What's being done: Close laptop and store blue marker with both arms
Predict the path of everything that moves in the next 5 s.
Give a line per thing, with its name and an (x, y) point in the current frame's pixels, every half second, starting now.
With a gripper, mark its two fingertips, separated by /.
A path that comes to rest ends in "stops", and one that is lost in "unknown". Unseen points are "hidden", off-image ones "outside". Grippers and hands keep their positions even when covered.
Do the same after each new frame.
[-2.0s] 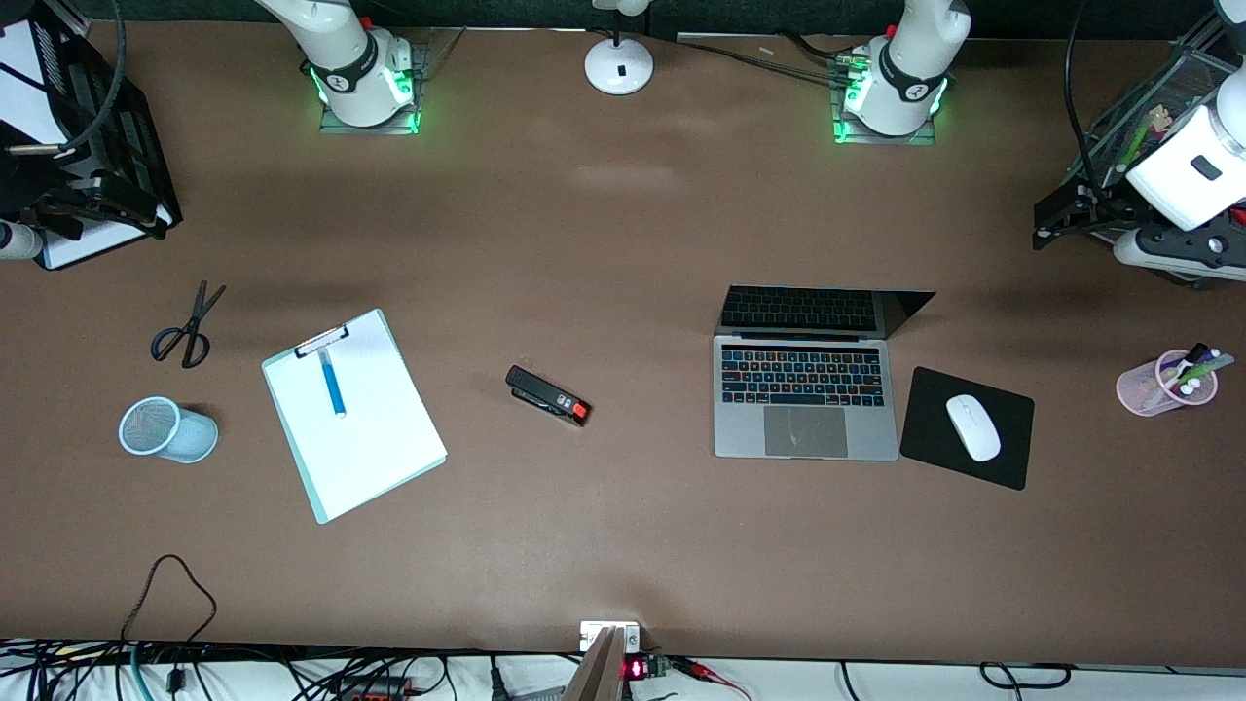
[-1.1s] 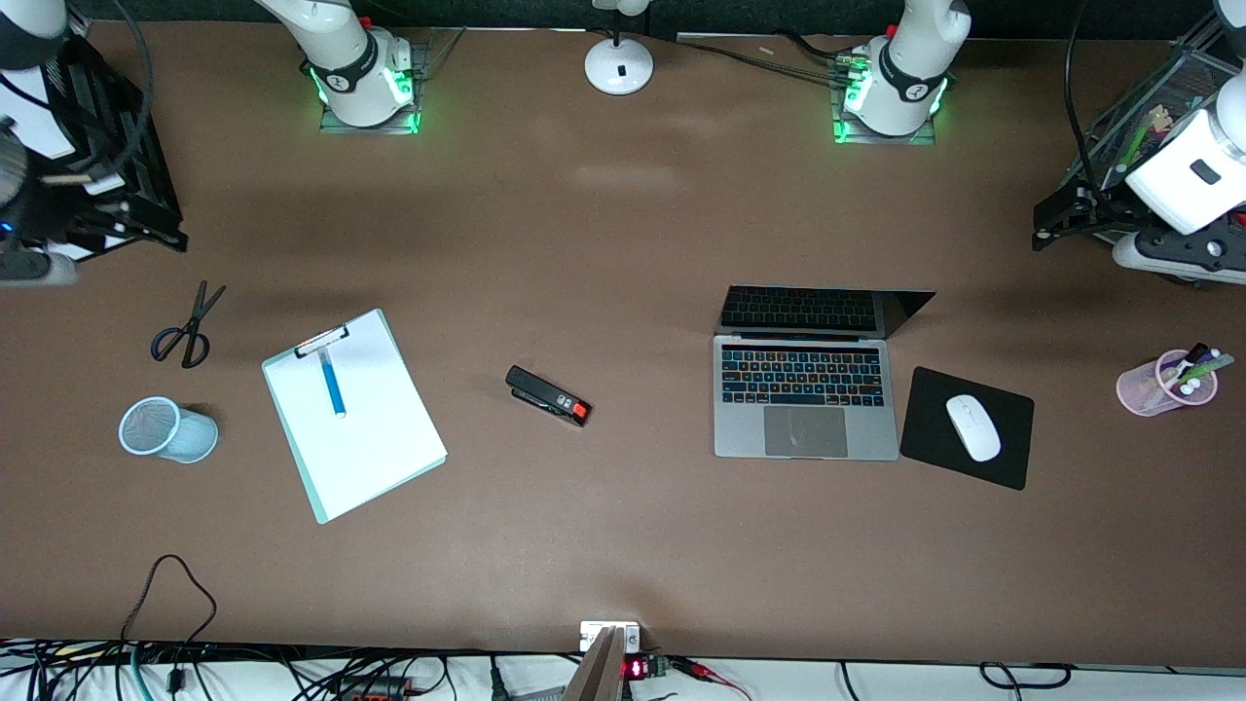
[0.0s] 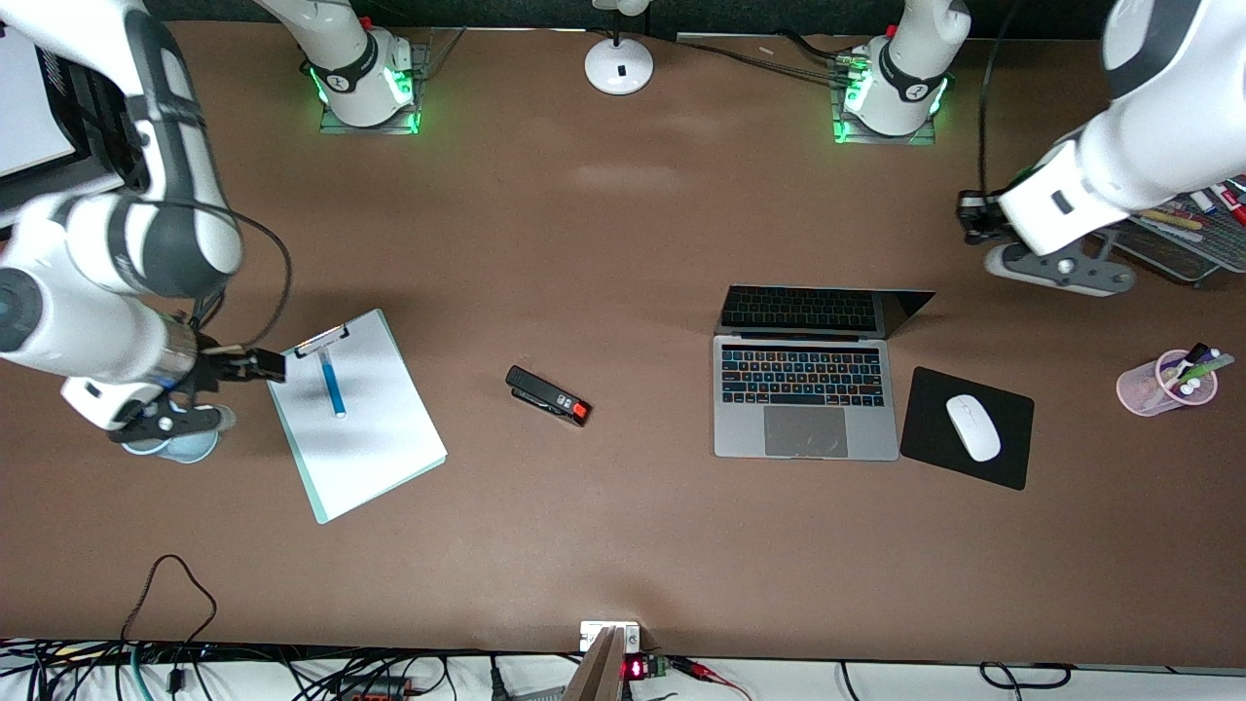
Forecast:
silver laptop: (810, 372) (810, 372) (810, 372) (810, 372) (808, 380) (806, 390) stops
robot's left gripper: (967, 237)/(967, 237) (873, 245)/(874, 245) (843, 259)/(844, 259) (834, 280)/(835, 280) (823, 307)/(824, 307) (818, 333)/(818, 334) (831, 370)/(832, 371) (827, 407)/(828, 407) (827, 433)/(828, 433) stops
robot's right gripper: (218, 386)/(280, 377) (265, 408)/(320, 391) (294, 419)/(345, 399) (309, 416)/(354, 397) (322, 409)/(354, 396) (324, 409)/(349, 399) (323, 412)/(348, 402) (324, 412)/(346, 403) stops

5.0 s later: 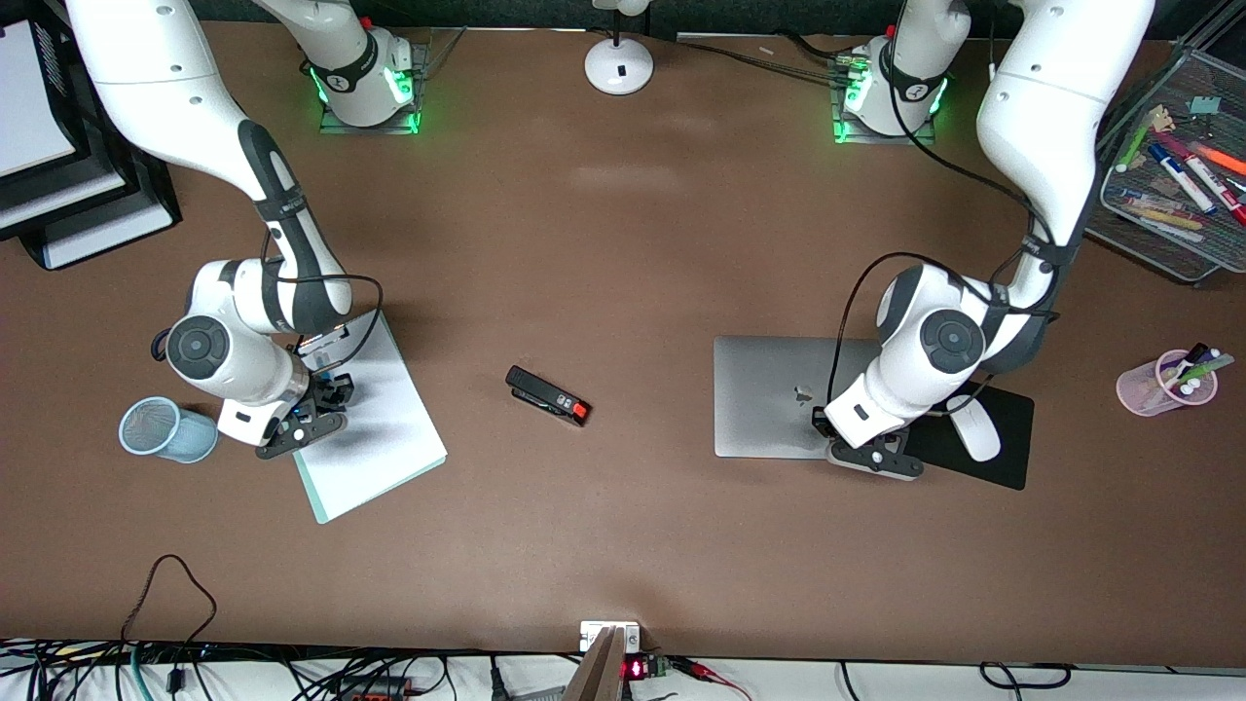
blue marker: (327, 382) (278, 401) (203, 407) (174, 405) (176, 402) (177, 399) (164, 386) (157, 379) (152, 387) (154, 394) (158, 406)
robot's left gripper: (829, 439)/(830, 440) (857, 406)/(858, 406) (886, 349)/(903, 352) (902, 302)/(967, 317) (959, 265)/(1032, 281) (988, 276)/(1065, 292) (1012, 243)/(1090, 256) stops
robot's right gripper: (329, 413)/(338, 409) (292, 428)/(303, 423) (204, 431)/(215, 423) (185, 434)/(195, 424) (204, 423)/(211, 413) (203, 407)/(209, 397) (179, 399)/(185, 388) (190, 388)/(195, 377) (170, 401)/(175, 391) stops

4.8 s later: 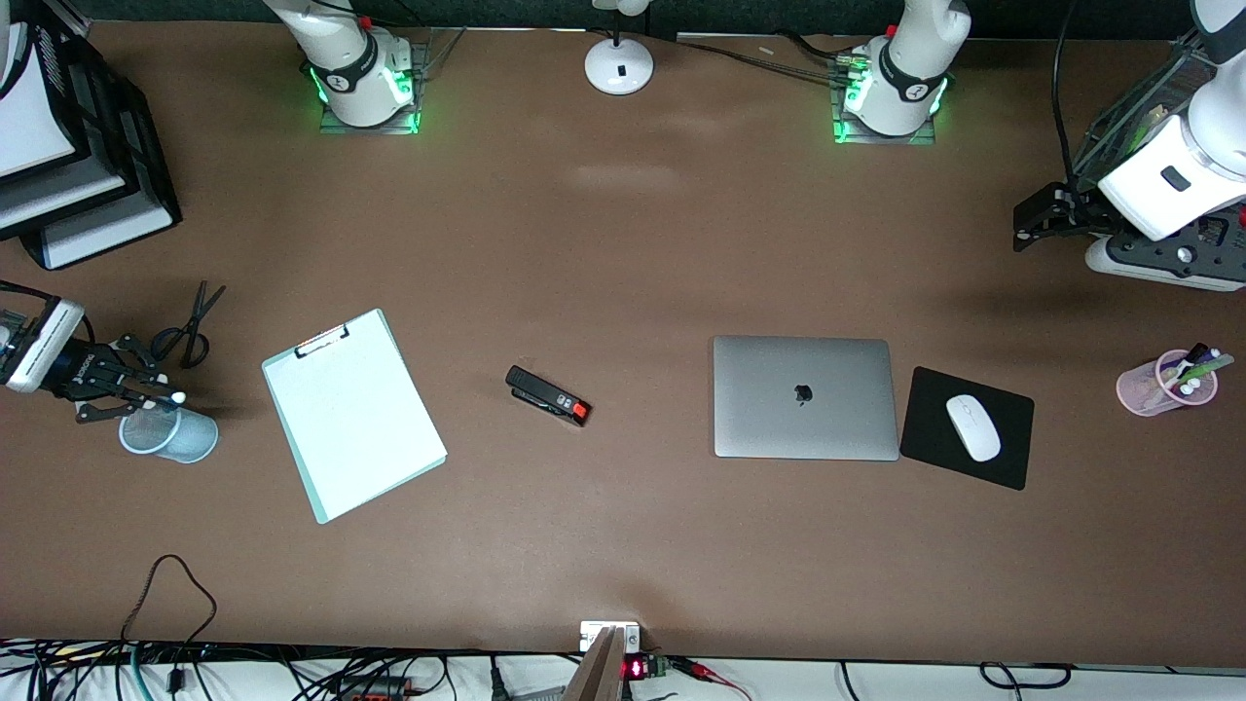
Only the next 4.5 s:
blue marker: (156, 397) (162, 419) stops
robot's right gripper: (181, 406)/(186, 395) (162, 418)/(180, 386) (147, 426)/(176, 369) (147, 408)/(182, 351) (180, 368)/(231, 333) (192, 314)/(251, 302) (56, 249)/(137, 250) (65, 241)/(143, 243) (64, 225)/(142, 227) (64, 225)/(143, 226)

